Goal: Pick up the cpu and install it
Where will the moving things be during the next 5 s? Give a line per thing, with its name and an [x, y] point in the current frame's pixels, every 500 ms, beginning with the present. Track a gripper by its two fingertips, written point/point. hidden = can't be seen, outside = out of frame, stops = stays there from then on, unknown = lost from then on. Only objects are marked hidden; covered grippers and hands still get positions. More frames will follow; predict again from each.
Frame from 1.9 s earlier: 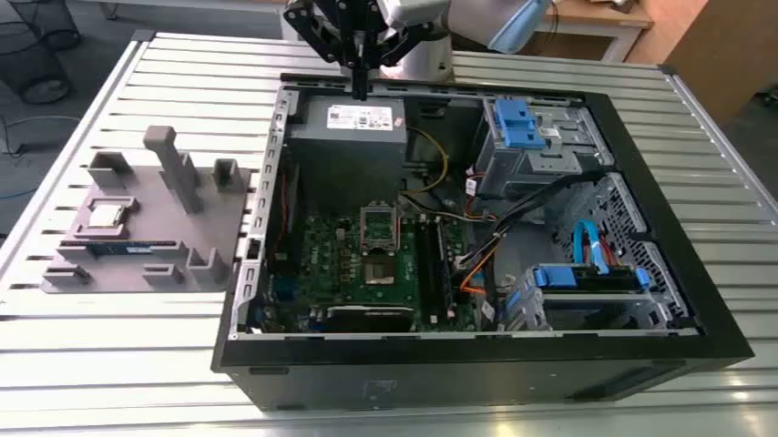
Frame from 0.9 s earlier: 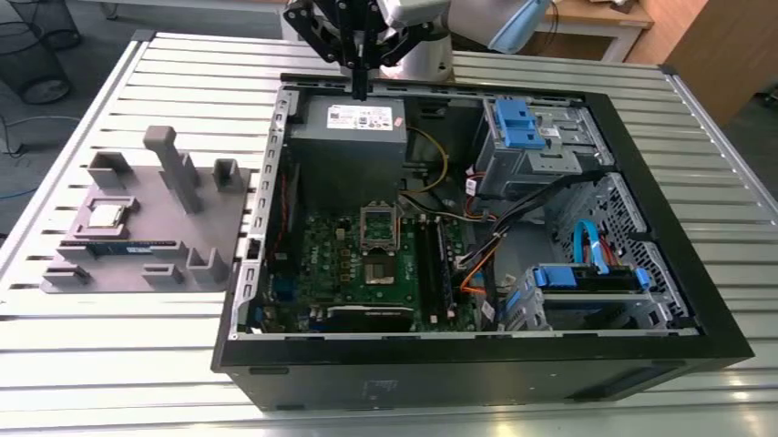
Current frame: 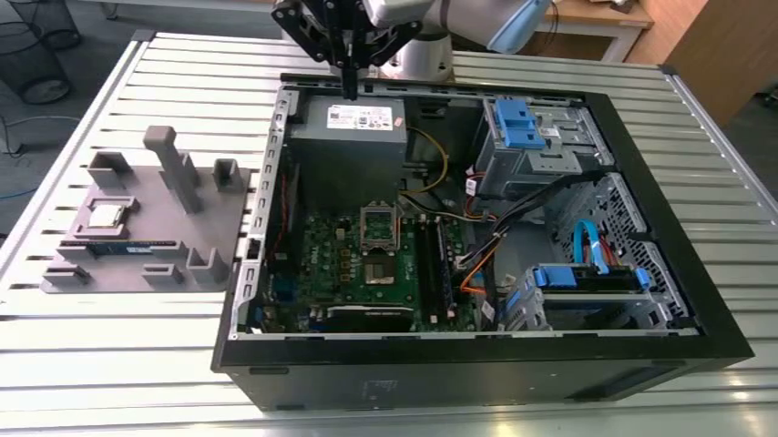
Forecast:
gripper: [351, 101]/[350, 101] [341, 101]/[340, 101] [332, 101]/[331, 101] [322, 101]/[322, 101] [316, 101]/[315, 101] [313, 101]/[313, 101] [313, 101]/[312, 101] [312, 101]/[311, 101] [308, 101]/[308, 101] [304, 101]/[303, 101] [300, 101]/[300, 101]

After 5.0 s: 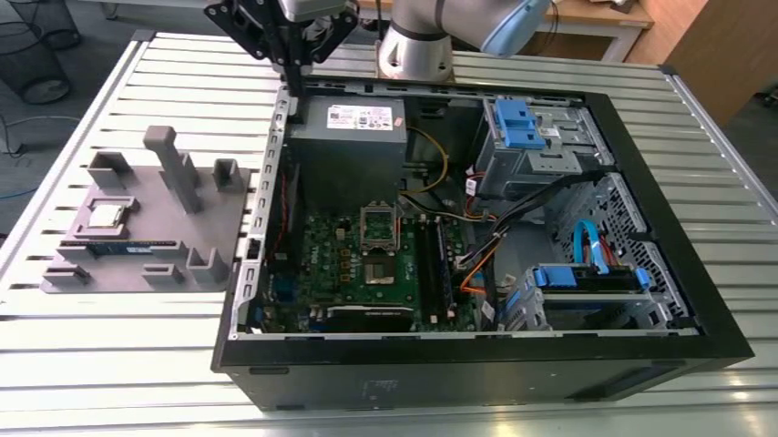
gripper: [300, 101]/[300, 101] [296, 100]/[295, 100] [292, 100]/[291, 100] [288, 100]/[287, 100] [283, 100]/[283, 100] [279, 100]/[278, 100] [274, 100]/[274, 100] [268, 100]/[267, 100] [262, 100]/[261, 100] [255, 99]/[254, 99] [248, 99]/[247, 99]

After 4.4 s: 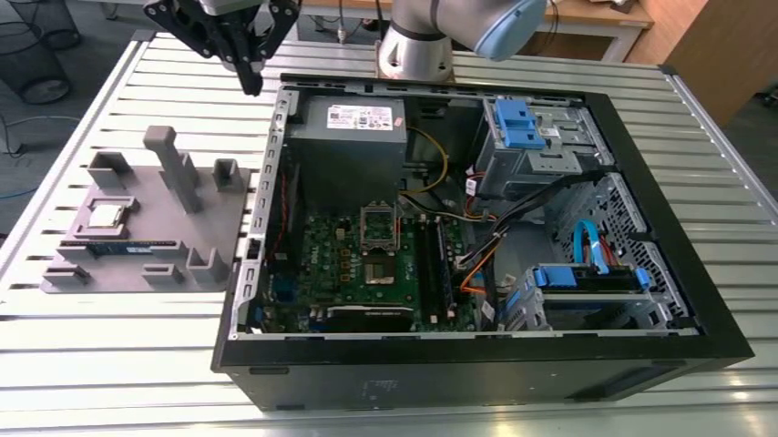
gripper: [256, 99]/[256, 100] [249, 99]/[249, 99] [243, 99]/[242, 99] [235, 99]/[235, 99] [228, 99]/[227, 99] [221, 99]/[220, 99] [213, 98]/[213, 98] [206, 98]/[206, 98] [198, 99]/[197, 99] [192, 101]/[192, 101] [191, 102]/[191, 102]

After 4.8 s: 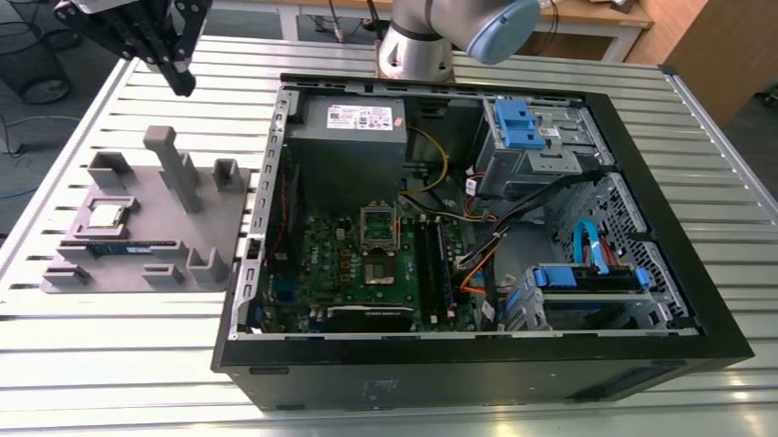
gripper: [192, 102]/[191, 102] [191, 102]/[191, 103] [190, 103]/[189, 103] [181, 104]/[181, 104] [181, 104]/[180, 104] [178, 104]/[178, 104] [168, 105]/[167, 105] [166, 105]/[166, 105] stops

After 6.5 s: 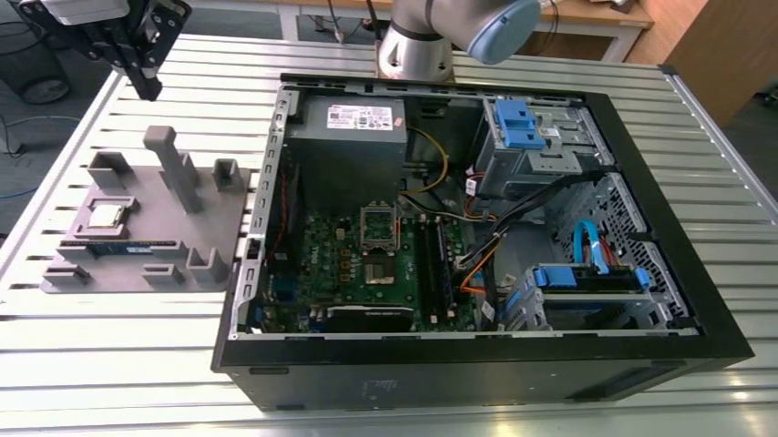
gripper: [158, 107]/[158, 107] [156, 108]/[156, 108] [152, 111]/[152, 111] [147, 115]/[146, 115] [139, 118]/[139, 118] [130, 120]/[129, 120] [119, 122]/[118, 122] [109, 124]/[108, 124] [104, 126]/[103, 126] [102, 129]/[101, 129] [100, 131]/[100, 131]

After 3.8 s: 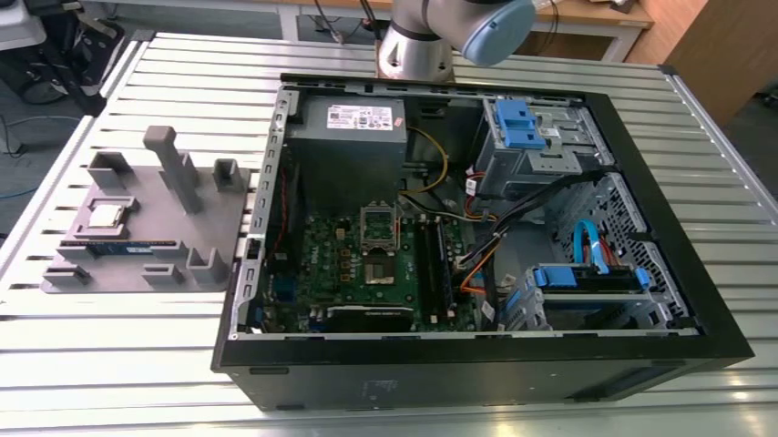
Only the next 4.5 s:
gripper: [105, 125]/[104, 125] [103, 128]/[102, 128] [101, 131]/[100, 130] [99, 133]/[99, 133] [98, 136]/[97, 135] [96, 137]/[95, 137] [94, 139]/[93, 139] [92, 140]/[91, 140] stops

